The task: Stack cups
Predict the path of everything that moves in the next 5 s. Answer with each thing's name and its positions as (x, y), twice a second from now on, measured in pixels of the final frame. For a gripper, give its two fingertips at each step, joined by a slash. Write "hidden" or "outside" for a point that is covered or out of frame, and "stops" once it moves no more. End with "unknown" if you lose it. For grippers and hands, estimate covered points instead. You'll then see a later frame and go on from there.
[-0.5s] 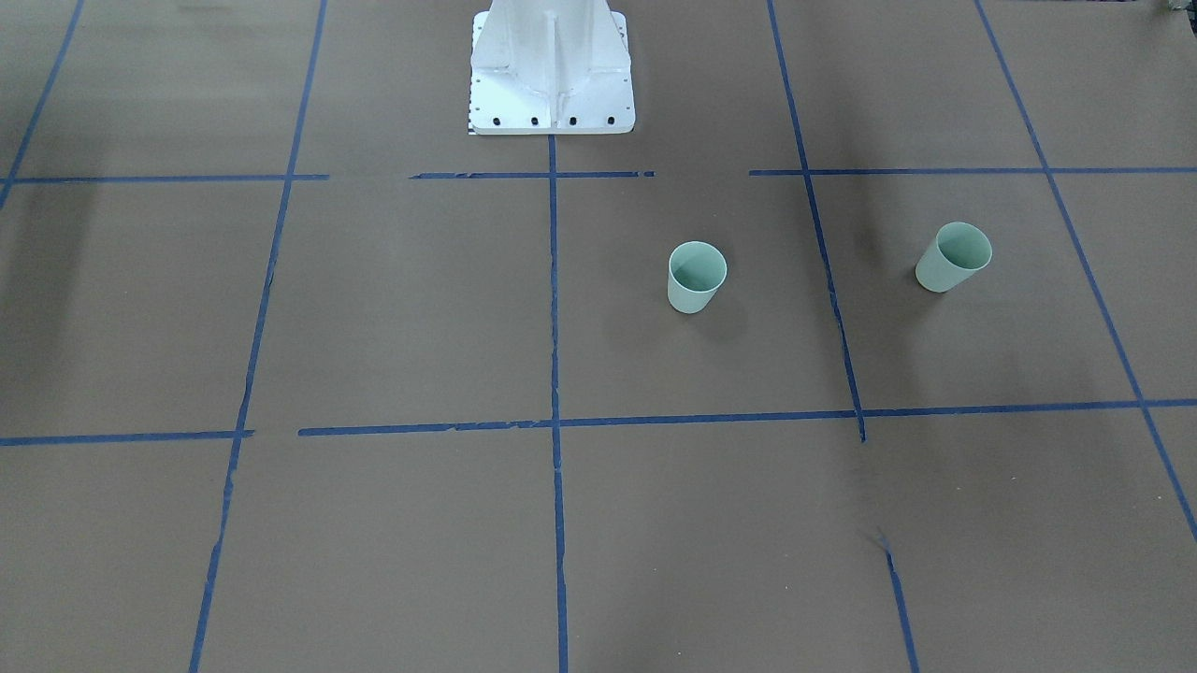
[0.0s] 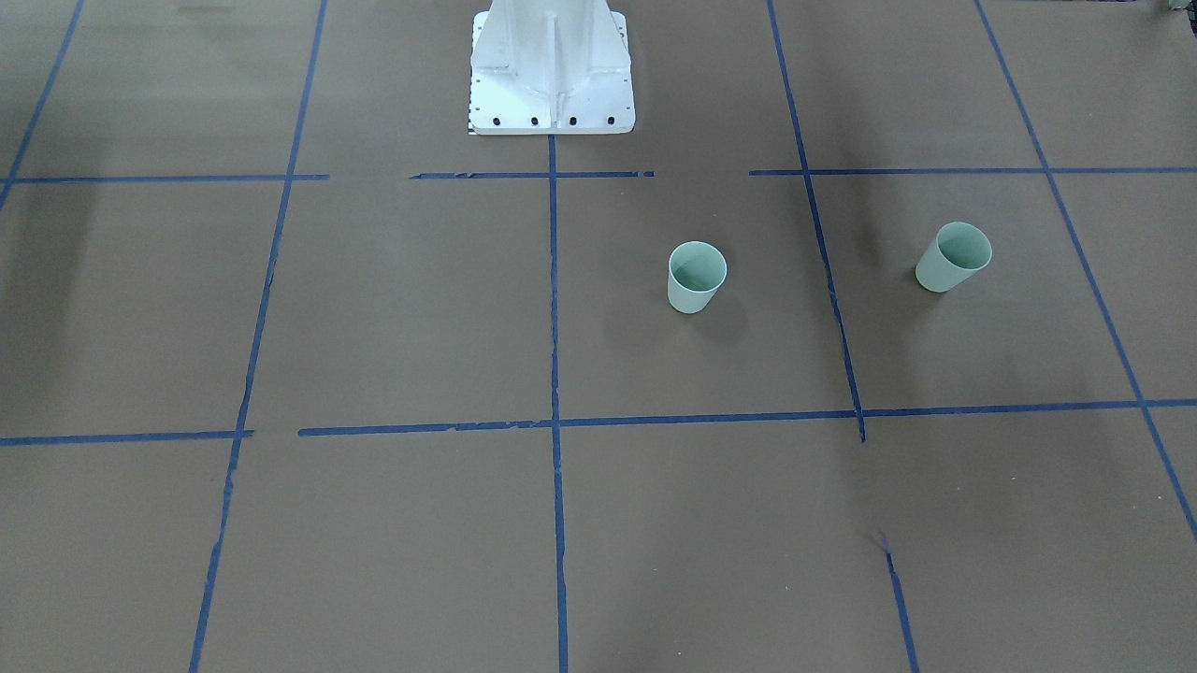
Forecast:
mint green cup: (952, 256) (952, 256) (952, 256) (952, 256) (950, 254) (945, 250) (916, 242) (872, 230) (822, 226) (770, 225) (717, 224)
robot's left gripper: outside outside (1138, 257)/(1078, 256) (1048, 266)/(989, 267) (1011, 257)/(953, 257) (981, 253)/(956, 253) (963, 244)/(962, 244) (923, 226)/(921, 226) (777, 210)/(775, 210) (730, 213)/(728, 213) (727, 216)/(726, 216)

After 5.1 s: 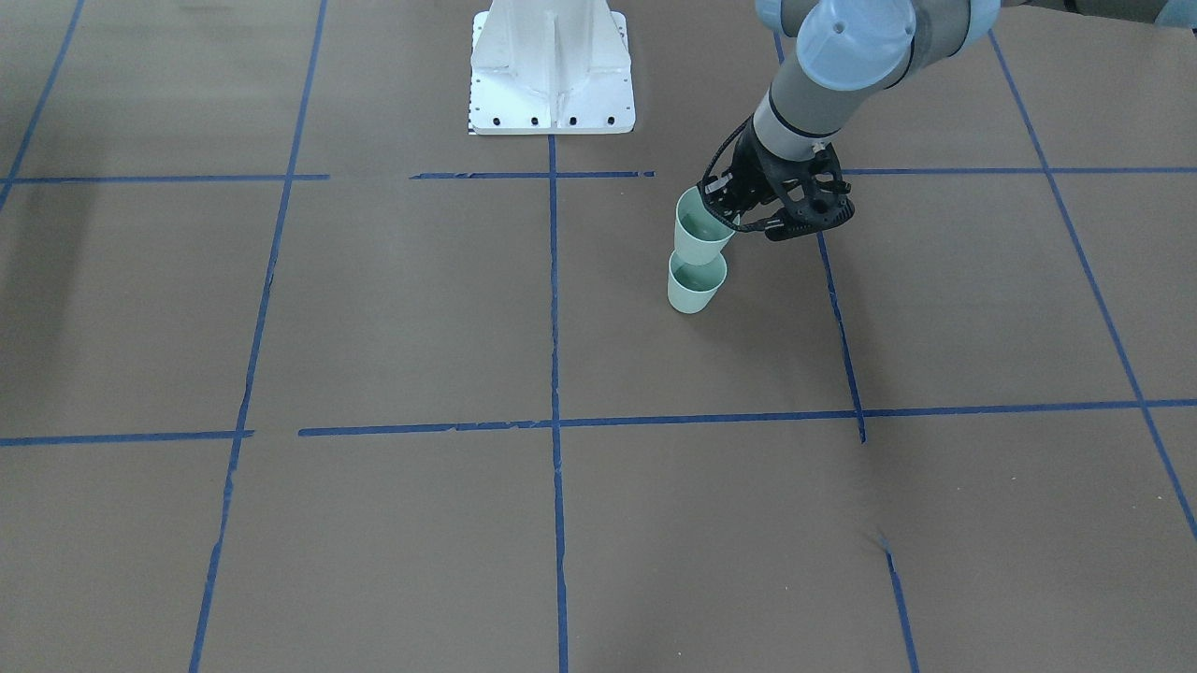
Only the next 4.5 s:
mint green cup: (703, 224) (707, 237) (710, 250) (704, 261) (700, 269) stops
robot's left gripper: (729, 217)/(727, 218) (737, 234)/(735, 235) (735, 240)/(733, 241) (749, 236)/(719, 243) (828, 244)/(762, 252) (1084, 266)/(1008, 256) outside outside outside outside

